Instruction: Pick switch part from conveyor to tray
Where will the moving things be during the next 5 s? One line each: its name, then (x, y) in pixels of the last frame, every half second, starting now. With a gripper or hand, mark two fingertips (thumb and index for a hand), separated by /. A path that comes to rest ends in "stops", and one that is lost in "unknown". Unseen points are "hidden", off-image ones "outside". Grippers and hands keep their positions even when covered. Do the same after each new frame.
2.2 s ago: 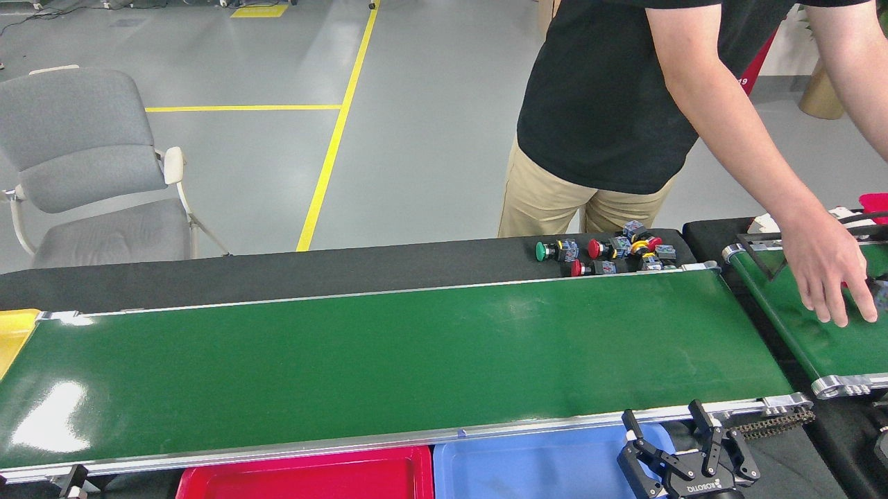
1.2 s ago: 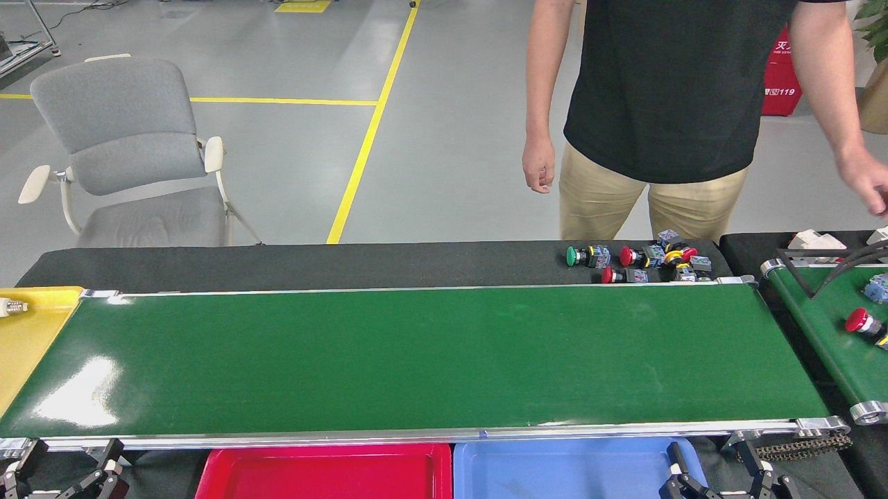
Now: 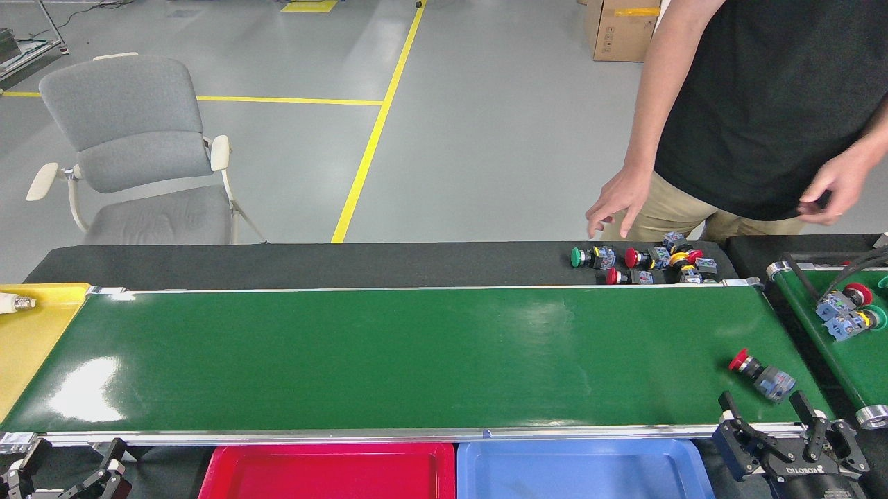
red push-button switch: (762, 376) (731, 381) (709, 374) (574, 355) (328, 492) (301, 498) stops
green push-button switch: (855, 323) (806, 350) (769, 369) (736, 368) (720, 377) (674, 371) (645, 370) (613, 371) (462, 436) hidden hidden
red push-button switch: (844, 301) (838, 319) (764, 315) (703, 313) (691, 320) (647, 315) (619, 315) (592, 315) (562, 315) (532, 314) (505, 313)
green push-button switch: (885, 286) (871, 297) (859, 309) (835, 316) (824, 330) (780, 330) (753, 333) (725, 333) (696, 334) (664, 333) (636, 334)
white circuit breaker: hidden hidden (885, 322) (871, 336) (866, 361) (787, 359) (757, 363) (727, 364) (695, 364) (660, 364) (630, 363)
red push-button switch: (699, 262) (702, 263) (710, 250) (700, 257) (760, 236) hidden (877, 344) (828, 355) (773, 364) (737, 365) (708, 365)
green push-button switch: (592, 258) (606, 255) (635, 255) (622, 260) (642, 258) hidden hidden hidden (874, 334) (827, 335) (786, 343)
red push-button switch: (647, 258) (647, 258) (649, 256) (609, 265) (615, 272) hidden hidden hidden hidden (866, 355) (824, 381)
green push-button switch: hidden hidden (717, 272) (716, 270) (754, 261) hidden hidden hidden hidden hidden (880, 326)
red push-button switch: (630, 277) (633, 277) (638, 279) (637, 282) (656, 288) (645, 284) (648, 285) (626, 276) (701, 258) hidden hidden
yellow push-button switch: (685, 268) (687, 268) (687, 265) (674, 265) (696, 270) (682, 265) (685, 267) (699, 268) (719, 250) hidden hidden
hand on the left: (623, 234)/(591, 236) (616, 248)/(596, 268) (657, 252)/(653, 272) (633, 252)/(622, 272) (657, 259)/(631, 273) (887, 265)/(886, 275) (728, 269)/(711, 272) (631, 270)/(607, 264) (719, 259)/(688, 255) outside (810, 194)/(799, 204)
hand on the right: (802, 201)/(801, 218) (686, 241)/(714, 259) (703, 227)/(719, 252) (688, 242)/(703, 266) (743, 222)/(767, 246) outside (837, 233)/(838, 247) (753, 256)/(770, 263) (772, 249)/(782, 257) outside outside
robot's left gripper: (53, 445)/(122, 446) (53, 444)/(122, 446) (57, 443)/(126, 445) (57, 442)/(126, 444) (78, 421)/(145, 425) (77, 428)/(144, 432) (79, 427)/(146, 431) (80, 425)/(146, 429) (80, 425)/(146, 429) (89, 424)/(154, 429) (241, 382)/(296, 405)
robot's right gripper: (795, 393)/(728, 394) (786, 399)/(724, 397) (720, 374)/(703, 375) (569, 346)/(554, 359) (430, 416)/(400, 476) (741, 445)/(684, 454) (713, 406)/(650, 405) (622, 363)/(616, 363) (502, 378)/(468, 414) (483, 401)/(442, 446) (688, 411)/(624, 409)

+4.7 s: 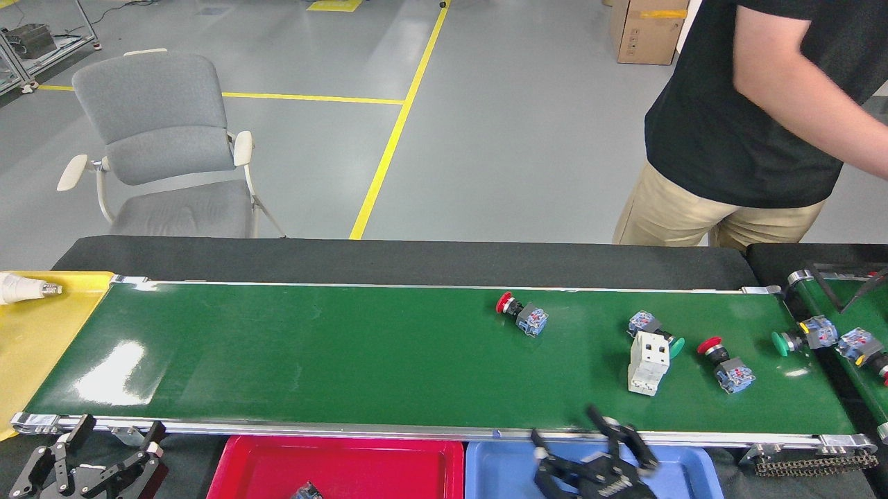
red push-button switch: (522, 313) (498, 313) (469, 312) (418, 315) (372, 317) (347, 318) (361, 367) hidden hidden hidden hidden
green push-button switch: (653, 333) (628, 334) (598, 333) (546, 329) (499, 326) (468, 327) (459, 328) (440, 328) (416, 328) (382, 329) (349, 329)
white circuit breaker: (648, 363) (621, 363) (591, 356) hidden hidden hidden hidden hidden hidden hidden hidden
red push-button switch: (726, 365) (700, 366) (666, 363) (612, 355) (563, 350) (530, 352) (520, 356) (498, 358) (473, 358) (437, 358) (403, 357)
green push-button switch: (805, 335) (778, 346) (745, 345) (689, 333) (638, 325) (607, 327) (600, 334) (582, 338) (557, 338) (522, 337) (488, 336)
red push-button switch: (866, 355) (805, 393) (766, 394) (709, 380) (657, 369) (624, 371) (617, 376) (525, 407) (419, 476) hidden hidden
green push-button switch: hidden (880, 326) (864, 333) (769, 338) (688, 343) (657, 346) (650, 357) (631, 362) (605, 364) (570, 362) (536, 359)
red push-button switch: hidden hidden hidden hidden (792, 317) (714, 330) (712, 344) (696, 351) (671, 353) (635, 351) (599, 346)
white circuit breaker: hidden hidden hidden hidden hidden (868, 306) (866, 327) (842, 341) (817, 348) (782, 348) (746, 347)
yellow push-button switch: hidden hidden hidden hidden hidden (509, 125) hidden hidden (881, 316) (857, 324) (811, 331)
hand on the left: outside (810, 194)/(799, 204) (665, 164)/(657, 176) (611, 202)/(601, 212) (561, 207)/(548, 215) (520, 118)/(505, 121) outside (699, 116)/(691, 123) (725, 78)/(717, 86) (730, 59)/(722, 67) (728, 65)/(717, 74)
hand on the right: outside outside outside outside (631, 227)/(641, 235) (764, 234)/(796, 245) outside outside outside outside outside
robot's left gripper: (100, 420)/(164, 427) (309, 369)/(362, 396) (397, 340)/(448, 367) (378, 328)/(429, 347) (355, 319)/(405, 333) (348, 312)/(370, 315) (370, 320)/(376, 321) (328, 449)/(371, 494) (143, 421)/(207, 427) (265, 367)/(321, 388) (299, 336)/(351, 349)
robot's right gripper: (607, 416)/(553, 433) (655, 381)/(594, 380) (594, 351)/(589, 351) (625, 406)/(592, 421) (681, 399)/(622, 407) (656, 382)/(596, 387) (609, 369)/(600, 370) (552, 360)/(533, 370) (456, 432)/(422, 491) (674, 428)/(615, 432) (591, 363)/(533, 370)

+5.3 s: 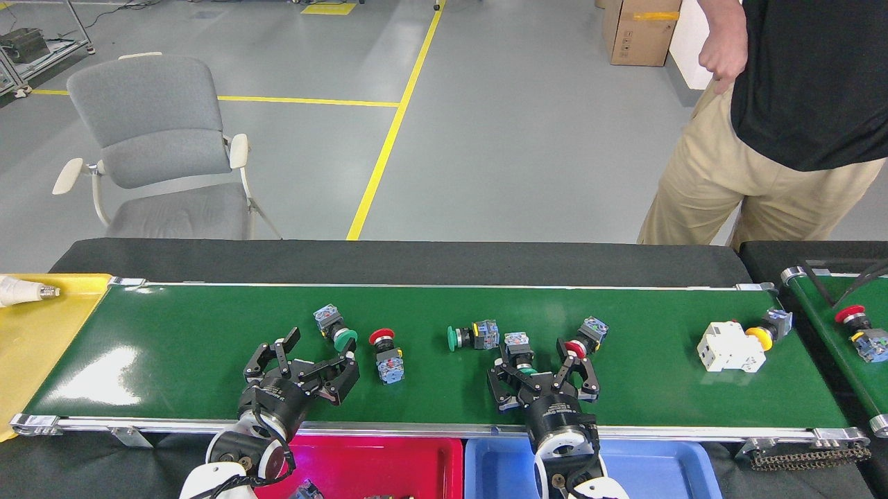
green push-button switch: (334, 327) (294, 324) (288, 331) (311, 382) (373, 469) (373, 469) (373, 465) (373, 463) (371, 466) (367, 471) (364, 472)
red push-button switch: (387, 356) (356, 351) (332, 349) (309, 349) (287, 346) (259, 344) (227, 343) (223, 348) (258, 390) (310, 459) (306, 461)
green push-button switch: (473, 335) (433, 335) (409, 334) (385, 335) (362, 334) (334, 332) (303, 329) (287, 330) (268, 335) (235, 341) (200, 344)
green push-button switch: (520, 358) (488, 351) (377, 481) (333, 498) (339, 498) (339, 498) (338, 497) (337, 496) (337, 496) hidden hidden
red push-button switch: (584, 340) (544, 338) (520, 339) (496, 340) (473, 341) (444, 339) (410, 335) (383, 334) (352, 335) (317, 337) (283, 339)
white circuit breaker: (730, 348) (689, 343) (663, 344) (641, 348) (618, 352) (587, 349) (548, 333) (525, 315) (546, 357) (600, 457) (600, 489)
yellow push-button switch: (769, 330) (733, 329) (709, 330) (689, 333) (668, 338) (637, 337) (602, 325) (579, 319) (551, 318) (512, 320) (479, 320)
red push-button switch: (863, 334) (772, 347) (740, 361) (717, 365) (696, 371) (665, 368) (627, 365) (598, 362) (567, 361) (530, 360) (496, 360)
hand on the left: (733, 80)/(716, 91) (657, 120)/(651, 127) (670, 126)/(658, 132) (671, 175)/(659, 179) (685, 197)/(672, 205) (687, 200)/(674, 208) (684, 201)/(671, 208) (685, 202)/(672, 210) (682, 201)/(670, 209) (674, 198)/(661, 205) (668, 196)/(655, 204)
hand on the right: outside (859, 183)/(869, 191) (862, 184)/(863, 193) (856, 226)/(867, 235) (863, 238)/(879, 247) (851, 242)/(866, 249) (852, 235)/(851, 245) (851, 234)/(847, 245) (849, 232)/(844, 243) (840, 228)/(835, 238) (833, 226)/(827, 236)
robot's left gripper: (301, 334)/(352, 344) (292, 325)/(328, 327) (301, 326)/(304, 326) (274, 411)/(318, 448) (226, 403)/(279, 426) (177, 381)/(234, 390) (189, 345)/(244, 351) (211, 341)/(216, 340) (249, 430)/(283, 452) (227, 446)/(278, 474) (131, 414)/(190, 424)
robot's right gripper: (539, 338)/(520, 340) (491, 343)/(482, 346) (415, 439)/(371, 493) (686, 433)/(626, 437) (686, 390)/(624, 388) (634, 361)/(576, 363) (582, 336)/(529, 341) (527, 327)/(526, 327) (561, 340)/(560, 340) (651, 451)/(603, 490) (736, 434)/(670, 432)

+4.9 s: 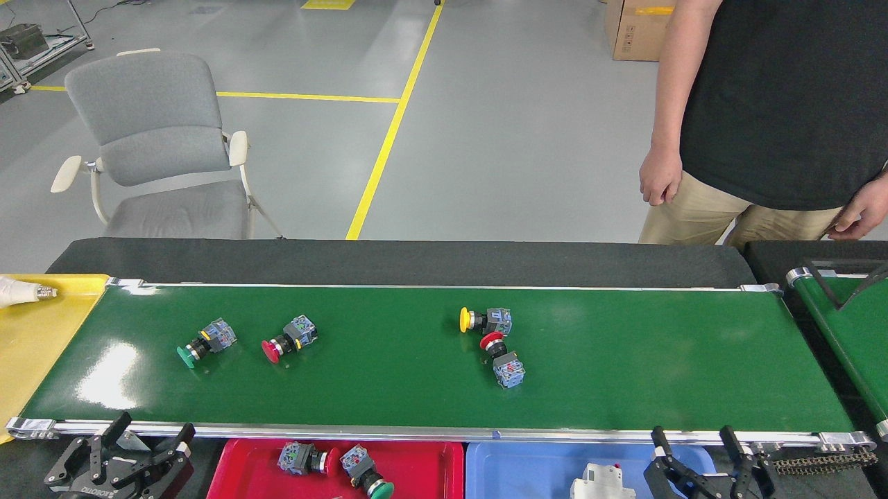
green push-button switch: (366, 471) (351, 476) (323, 487) (331, 484) (348, 478) (347, 479) (340, 482) (319, 489) (311, 492) (323, 488) (350, 477)
red push-button switch: (308, 460) (290, 467) (261, 483) (270, 478) (289, 468) (288, 469) (280, 473) (258, 485) (251, 489) (262, 482) (290, 467)
green push-button switch: (207, 342) (152, 356) (80, 383) (119, 403) (257, 483) hidden hidden hidden hidden hidden hidden
red push-button switch: (290, 338) (235, 348) (163, 370) (151, 367) (175, 357) (146, 360) (104, 366) (36, 392) (8, 401) (42, 387) (239, 446)
white circuit breaker: (602, 489) (584, 483) (558, 476) (566, 478) (583, 483) (582, 483) (575, 481) (556, 476) (548, 473) (559, 476) (584, 482)
yellow push-button switch: (486, 320) (434, 321) (369, 327) (348, 328) (342, 325) (310, 327) (271, 332) (209, 346) (168, 356) (151, 351) (164, 331)
red push-button switch: (502, 360) (449, 359) (385, 364) (362, 365) (353, 364) (319, 366) (279, 371) (217, 386) (175, 396) (156, 392) (165, 370)
hand on the left: (672, 197)/(658, 205) (644, 192)/(632, 199) (598, 183)/(587, 190) (609, 186)/(598, 193) (637, 192)/(626, 199) (636, 190)/(624, 197) (626, 189)/(614, 196) (594, 184)/(583, 191) (579, 182)/(569, 189) (593, 185)/(583, 192) (638, 193)/(626, 200)
hand on the right: (837, 227)/(831, 237) (805, 215)/(801, 225) (750, 197)/(744, 206) (760, 203)/(756, 211) (796, 214)/(790, 223) (794, 214)/(789, 222) (781, 210)/(777, 219) (744, 197)/(740, 207) (726, 192)/(722, 201) (742, 197)/(738, 206) (796, 216)/(791, 225)
robot's left gripper: (132, 419)/(191, 430) (108, 359)/(164, 361) (56, 390)/(94, 384) (117, 379)/(123, 379) (205, 453)/(252, 491) (144, 452)/(205, 464) (61, 409)/(129, 404) outside/(69, 398) outside/(12, 395) (56, 367)/(64, 366) (225, 449)/(275, 482)
robot's right gripper: (729, 432)/(665, 431) (743, 433)/(677, 430) (712, 419)/(650, 425) (712, 419)/(650, 425) (732, 418)/(668, 421) (730, 402)/(667, 406) (729, 389)/(666, 394) (721, 376)/(659, 382) (708, 376)/(647, 385) (711, 379)/(650, 387) (737, 413)/(673, 417)

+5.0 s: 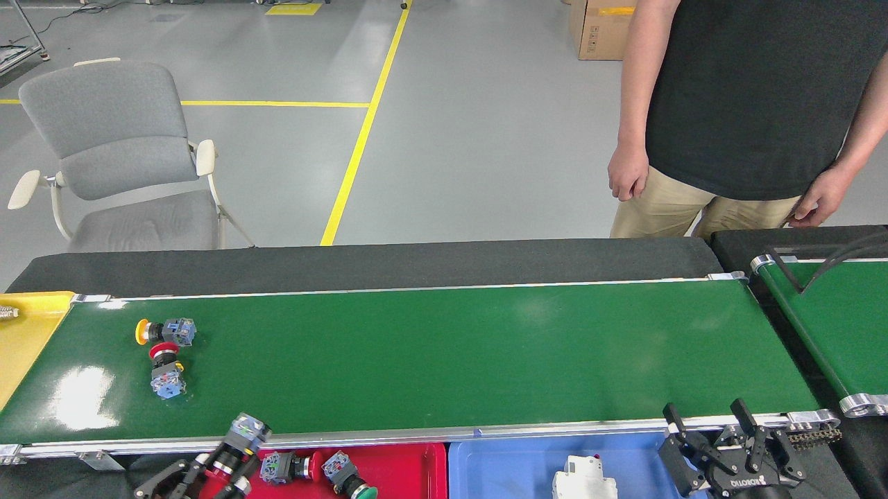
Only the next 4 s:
red push-button switch: (236, 444) (294, 491) (288, 493) (284, 493) (279, 494) (284, 492) (288, 492) stops
yellow push-button switch: (165, 331) (136, 334) (94, 342) (55, 347) (20, 355) (0, 361) (0, 358) hidden (0, 360)
red push-button switch: (166, 370) (134, 373) (91, 381) (50, 385) (24, 388) (95, 405) (237, 458) (307, 496) (314, 495)
hand on the left: (638, 193)/(626, 200) (637, 191)/(625, 198) (627, 190)/(616, 197) (622, 188)/(611, 195) (615, 187)/(604, 193) (623, 188)/(611, 195) (626, 181)/(615, 188) (592, 162)/(581, 167) (570, 152)/(559, 158)
hand on the right: (796, 216)/(791, 225) (795, 215)/(789, 224) (784, 211)/(779, 220) (776, 208)/(772, 217) (767, 205)/(763, 213) (776, 208)/(771, 217) (782, 212)/(776, 220) (750, 207)/(745, 214) (734, 207)/(731, 215)
robot's left gripper: (221, 449)/(270, 480) (130, 456)/(193, 463) (45, 445)/(116, 438) outside/(66, 384) (11, 392)/(48, 382) (89, 374)/(97, 373) (220, 468)/outside outside (35, 489)/(109, 484)

